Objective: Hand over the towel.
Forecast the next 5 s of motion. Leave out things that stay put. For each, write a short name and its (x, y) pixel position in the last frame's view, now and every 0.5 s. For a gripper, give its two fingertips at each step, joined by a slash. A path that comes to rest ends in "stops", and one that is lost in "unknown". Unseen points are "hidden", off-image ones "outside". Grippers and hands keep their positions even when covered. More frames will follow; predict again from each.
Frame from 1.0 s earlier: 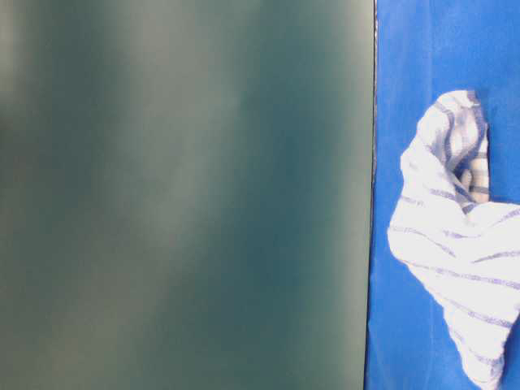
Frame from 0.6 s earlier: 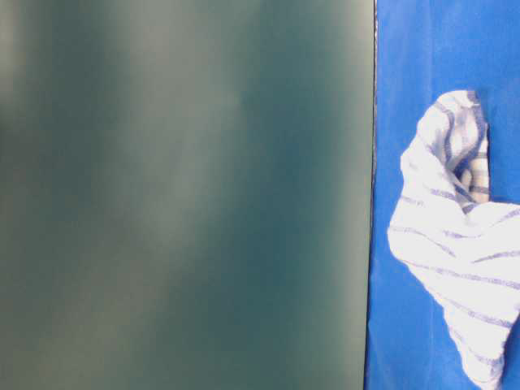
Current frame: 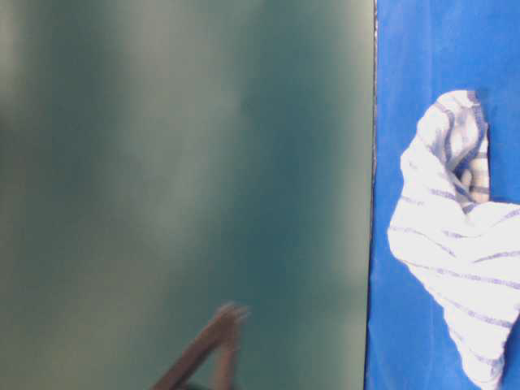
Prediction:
white towel with blue stripes: (458, 237) (461, 238) (461, 245) (360, 246) (296, 244) (242, 241) (189, 239) (169, 284) (166, 306) (174, 292) (178, 227)
left gripper: (243, 310)/(229, 307) (446, 252)/(422, 262) (462, 274)/(448, 266) (297, 256)/(289, 252) (215, 255)/(206, 251) (154, 259)/(143, 255) (93, 263)/(80, 258) (73, 275)/(59, 268) (71, 278)/(58, 269) (66, 280)/(51, 273) (52, 311)/(37, 308)
right gripper: outside outside outside outside outside outside (169, 94)/(149, 80) (175, 220)/(171, 198) (180, 284)/(181, 265) (175, 261)/(175, 248) (158, 175)/(159, 163)

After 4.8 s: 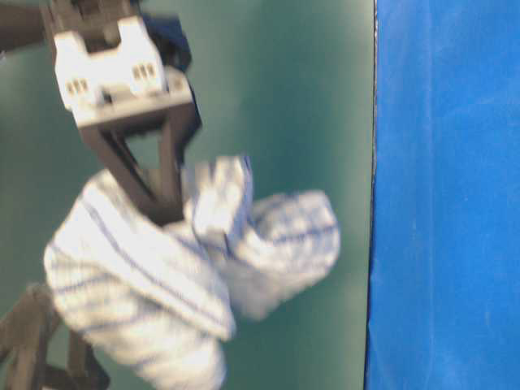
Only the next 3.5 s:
white towel with blue stripes: (182, 271) (171, 139) (250, 121) (385, 171) (463, 200) stops
left gripper: (49, 290)/(32, 288) (58, 353)/(46, 348) (64, 375)/(53, 370) (67, 373)/(55, 368) (70, 371)/(59, 366) (73, 371)/(62, 366) stops
right gripper: (166, 224)/(167, 211) (141, 74)/(143, 64) (230, 65)/(233, 54) (387, 140)/(390, 128) (480, 185)/(484, 172) (420, 175)/(421, 162) (241, 124)/(226, 112) (110, 76)/(80, 63)

